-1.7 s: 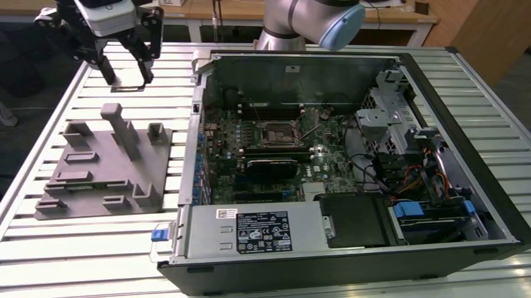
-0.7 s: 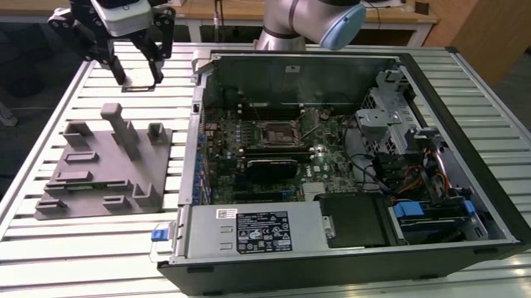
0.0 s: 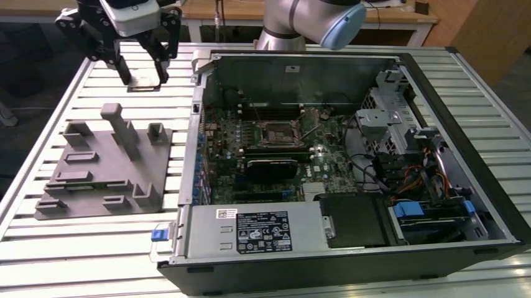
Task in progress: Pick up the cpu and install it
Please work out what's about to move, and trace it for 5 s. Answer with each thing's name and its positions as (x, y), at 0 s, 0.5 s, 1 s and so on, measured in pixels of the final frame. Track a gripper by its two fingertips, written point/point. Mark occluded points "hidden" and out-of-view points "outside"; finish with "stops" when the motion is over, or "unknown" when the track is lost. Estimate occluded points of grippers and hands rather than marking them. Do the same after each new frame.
silver square CPU chip: (143, 79) (147, 79) (150, 79) (153, 79) (156, 79) (157, 79) (159, 79) (161, 79) (164, 79) (166, 79) (170, 79)
gripper: (165, 88)/(135, 90) (169, 88)/(138, 89) (171, 88)/(141, 89) (174, 88)/(144, 89) (176, 88)/(146, 89) (178, 88)/(148, 89) (179, 88)/(149, 89) (181, 88)/(151, 89) (183, 88)/(153, 89) (186, 88)/(156, 89) (190, 88)/(160, 89)

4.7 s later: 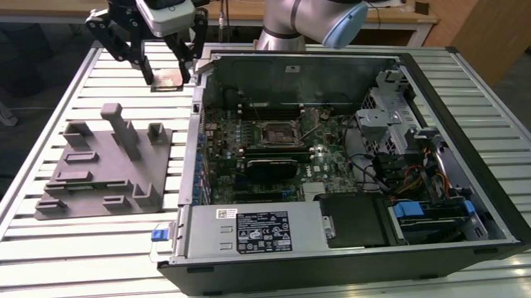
silver square CPU chip: (167, 79) (172, 79) (177, 79) (182, 79) (187, 79) (195, 79) (203, 79) (211, 78) (219, 77) (228, 77) (237, 76)
gripper: (187, 88)/(157, 89) (192, 88)/(163, 89) (198, 88)/(168, 90) (202, 88)/(172, 90) (206, 88)/(177, 90) (212, 89)/(183, 90) (221, 89)/(192, 90) (229, 87)/(200, 89) (236, 86)/(208, 88) (243, 85)/(215, 86) (251, 83)/(223, 84)

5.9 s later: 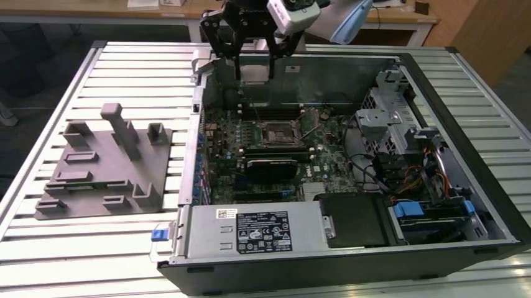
silver square CPU chip: (254, 74) (261, 75) (268, 75) (276, 75) (280, 75) (283, 75) stops
gripper: (267, 83)/(240, 84) (275, 83)/(248, 84) (282, 83)/(255, 84) (288, 83)/(261, 84) (293, 83)/(266, 83) (295, 83)/(269, 83) (297, 84)/(270, 84) stops

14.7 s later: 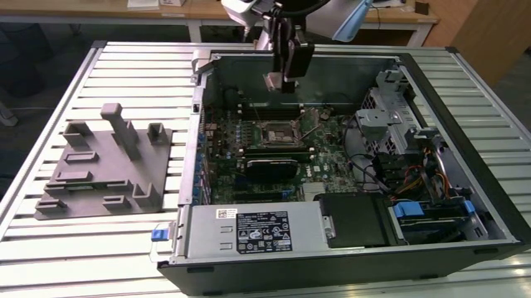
silver square CPU chip: (281, 81) (280, 81) (281, 81) (281, 82) (283, 84) (284, 86) (284, 88) (284, 90) stops
gripper: (286, 98)/(279, 82) (284, 98)/(279, 82) (284, 99)/(280, 83) (284, 99)/(279, 83) (287, 100)/(282, 84) (286, 103)/(282, 87) (286, 105)/(282, 89) (286, 106)/(282, 90) stops

